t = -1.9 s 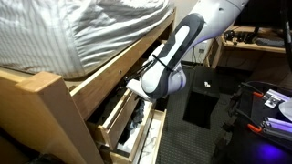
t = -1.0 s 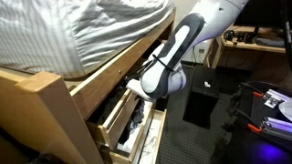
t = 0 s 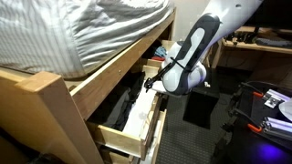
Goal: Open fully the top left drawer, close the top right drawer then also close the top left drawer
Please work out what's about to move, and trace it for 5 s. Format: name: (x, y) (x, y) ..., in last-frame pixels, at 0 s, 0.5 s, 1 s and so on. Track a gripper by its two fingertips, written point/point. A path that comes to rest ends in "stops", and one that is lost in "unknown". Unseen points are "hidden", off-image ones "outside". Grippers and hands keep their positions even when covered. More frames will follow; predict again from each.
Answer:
gripper: (160, 95)/(147, 91) (164, 98)/(150, 97) (165, 89)/(150, 92) (160, 72)/(146, 78) (162, 66)/(148, 72) (179, 38)/(166, 40) (187, 31)/(173, 32) (194, 29)/(182, 29) (196, 30)/(185, 29) (201, 40)/(189, 41) (213, 46)/(200, 49)

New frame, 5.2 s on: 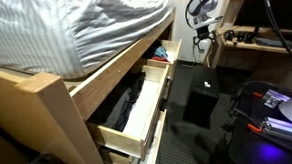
wooden drawer with red and blue clothes: (162, 54) (162, 54) (162, 54) (162, 54) (162, 54) (162, 54) (161, 54) (158, 54) (152, 54) stops
gripper: (212, 46)/(200, 49) (203, 69)/(192, 70) (195, 62)/(185, 59) (194, 56)/(185, 52) (195, 59)/(185, 57) (194, 62)/(185, 60) (192, 67)/(183, 64) (179, 74)/(170, 70) (163, 70)/(154, 66) (170, 63)/(162, 60) (174, 59)/(165, 56)

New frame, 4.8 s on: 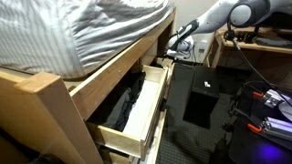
gripper: (172, 64)/(163, 61) (177, 47)/(167, 44) (177, 46)/(166, 43) (184, 47)/(173, 46) (190, 54)/(179, 53) (194, 64)/(183, 65) (193, 66)/(182, 68) (189, 78)/(179, 83) (181, 77)/(171, 78) (176, 78)/(166, 78) (173, 82)/(163, 81)

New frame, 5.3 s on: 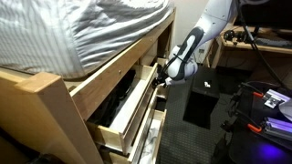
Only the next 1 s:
wooden drawer with dark clothes: (125, 108) (120, 105) (115, 103)
gripper: (163, 87)/(154, 88) (156, 92)/(146, 94) (147, 82)/(138, 81)

